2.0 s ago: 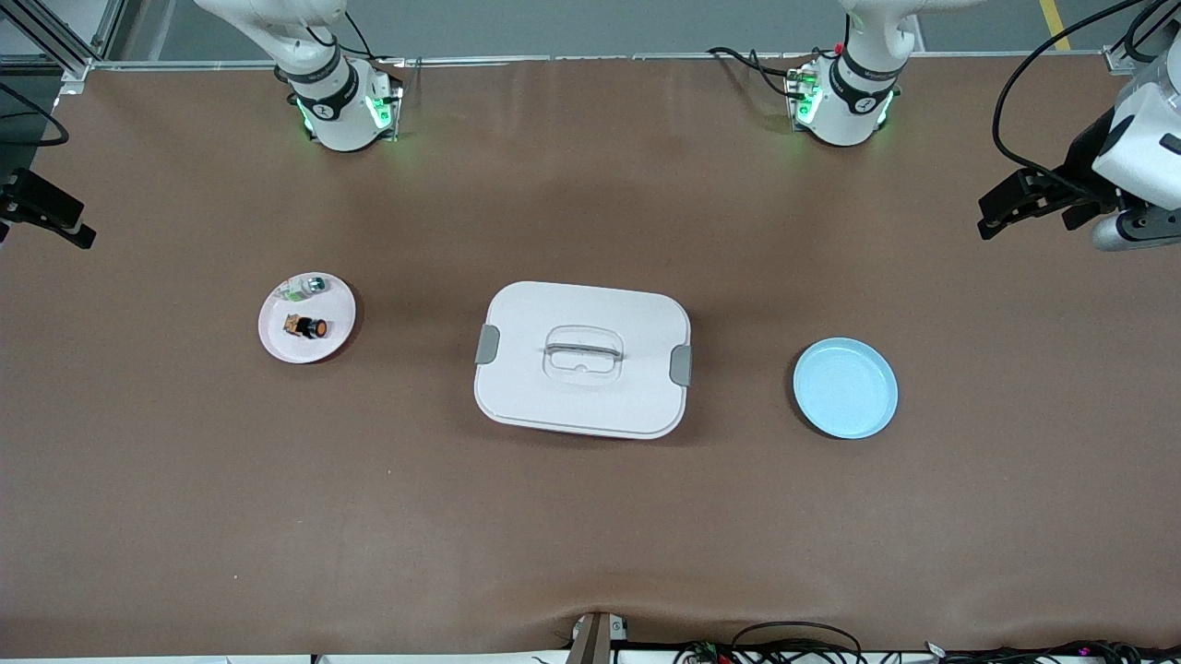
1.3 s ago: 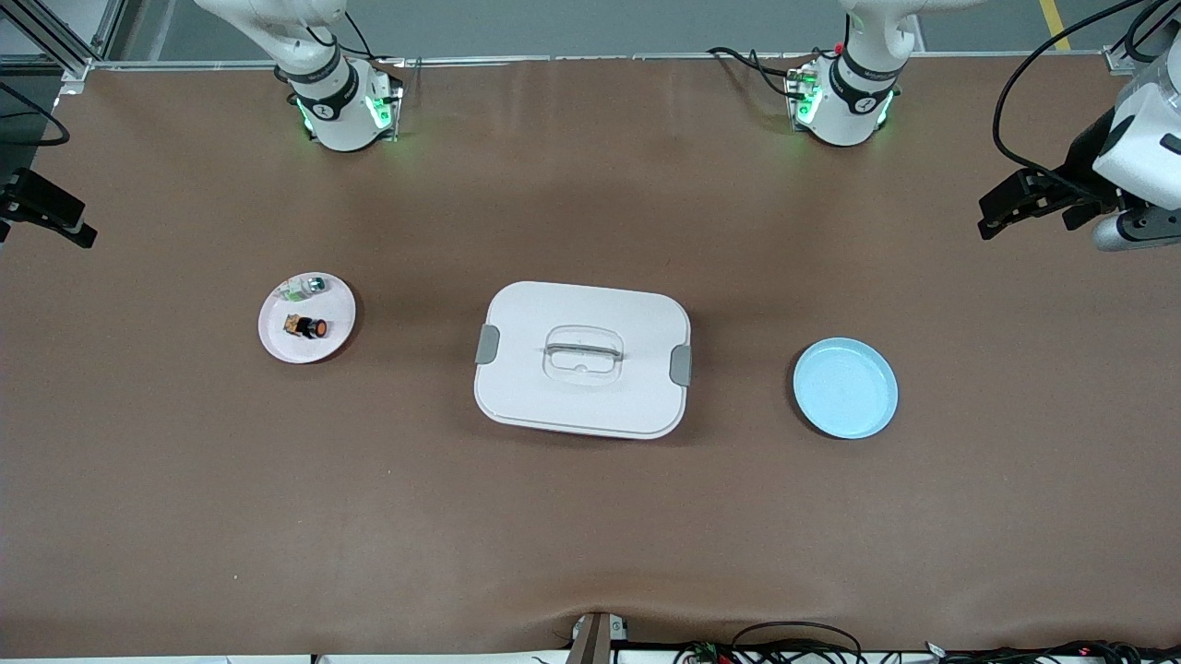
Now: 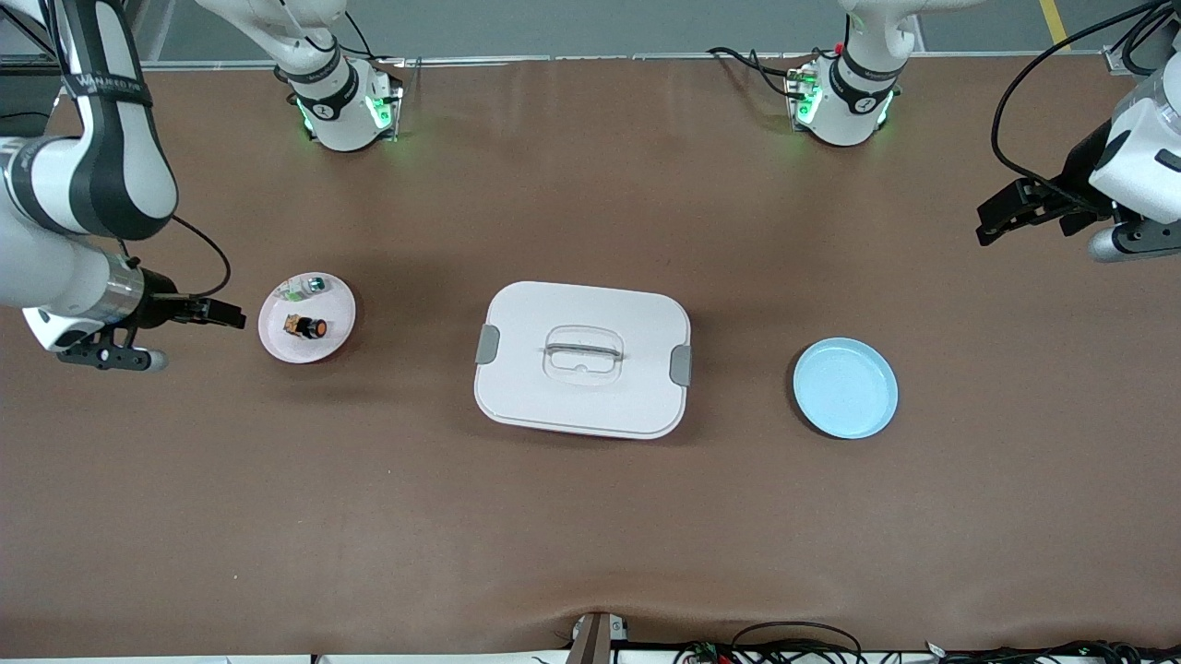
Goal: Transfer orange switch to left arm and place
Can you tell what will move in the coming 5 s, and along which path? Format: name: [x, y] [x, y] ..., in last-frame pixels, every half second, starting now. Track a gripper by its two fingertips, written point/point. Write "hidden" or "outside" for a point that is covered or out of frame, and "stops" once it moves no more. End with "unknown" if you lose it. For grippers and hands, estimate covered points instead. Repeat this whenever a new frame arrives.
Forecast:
robot's right gripper: [186, 316]/[239, 321] [230, 334]/[277, 340] [255, 335]/[299, 342] [277, 332]/[319, 339] [276, 329]/[320, 333] [272, 325]/[316, 329] [275, 326]/[319, 330] [278, 327]/[321, 332] [287, 330]/[319, 333] [286, 325]/[318, 329] [260, 319]/[296, 323]

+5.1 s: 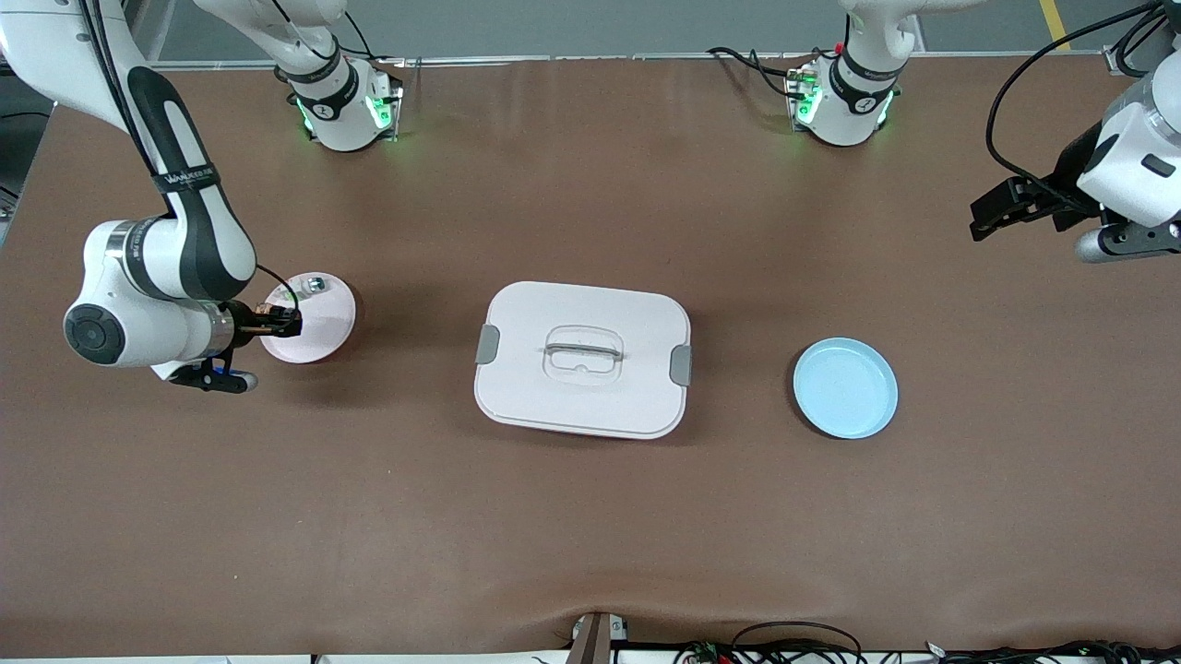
orange and black switch: [282, 317] [358, 291] [434, 264] [529, 259] [634, 267] [669, 273] [675, 278] [681, 283] stops
robot's left gripper: [976, 234]/[1052, 226] [968, 241]/[1042, 232] [950, 239]/[1024, 239] [884, 213]/[943, 233] [793, 218]/[848, 238] [729, 237]/[778, 257] [706, 277]/[748, 292] [682, 275]/[722, 290] [671, 276]/[706, 289] [670, 277]/[689, 284] [671, 278]/[690, 284]
robot's right gripper: [260, 317]/[296, 322] [311, 295]/[347, 308] [410, 259]/[443, 283] [514, 248]/[539, 283] [643, 251]/[655, 292] [684, 267]/[686, 312] stops

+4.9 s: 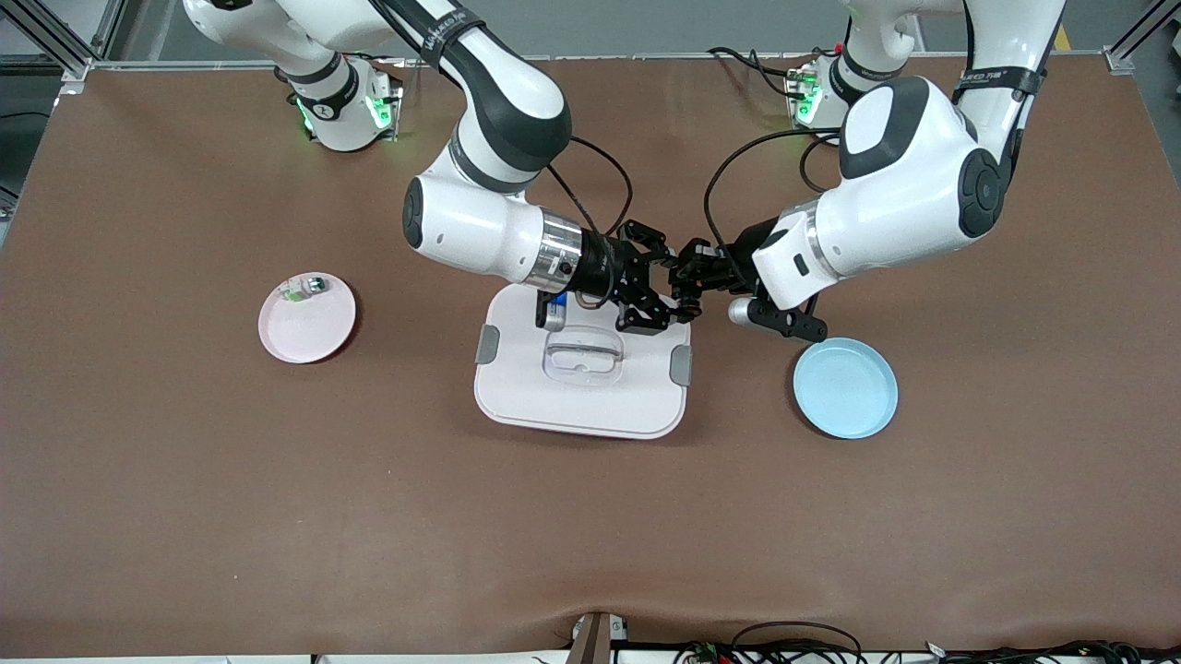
orange and black switch: [681, 286] [696, 301] [760, 323] [806, 323] [825, 339] [860, 375] [854, 382] stops
robot's left gripper: [671, 277]/[689, 284] [680, 284]/[698, 290] [742, 302]/[761, 309] [801, 304]/[821, 316] [852, 325]/[866, 344] [877, 366]/[885, 386] [863, 378]/[867, 397] [849, 379]/[850, 397] [855, 374]/[856, 401] [850, 357]/[863, 408] [870, 348]/[912, 396]
robot's right gripper: [689, 270]/[690, 316] [687, 268]/[688, 322] [679, 267]/[681, 328] [612, 253]/[629, 311] [515, 238]/[549, 280] [422, 236]/[468, 257] [316, 250]/[370, 259] [230, 248]/[288, 250] [145, 224]/[209, 229] [102, 221]/[170, 228] [100, 229]/[168, 237]

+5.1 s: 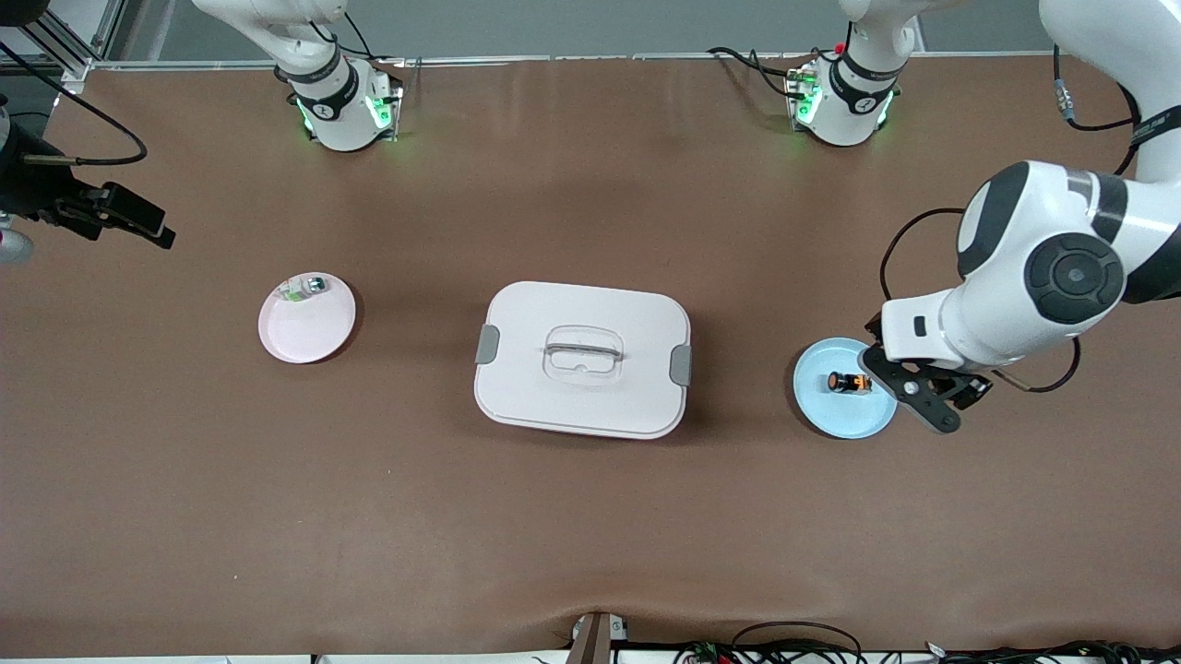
robot's left gripper: [877, 347]/[928, 391] [897, 331]/[968, 350] [938, 298]/[1012, 300] [970, 300]/[1043, 296] [1002, 273]/[1070, 266] [966, 229]/[1043, 225] [995, 205]/[1071, 197] [992, 188]/[1070, 182] [974, 178]/[1053, 174] stops
robot's right gripper: [102, 233]/[169, 241] [101, 237]/[168, 244] [85, 236]/[153, 245] [48, 235]/[117, 246] [10, 232]/[82, 242] stops

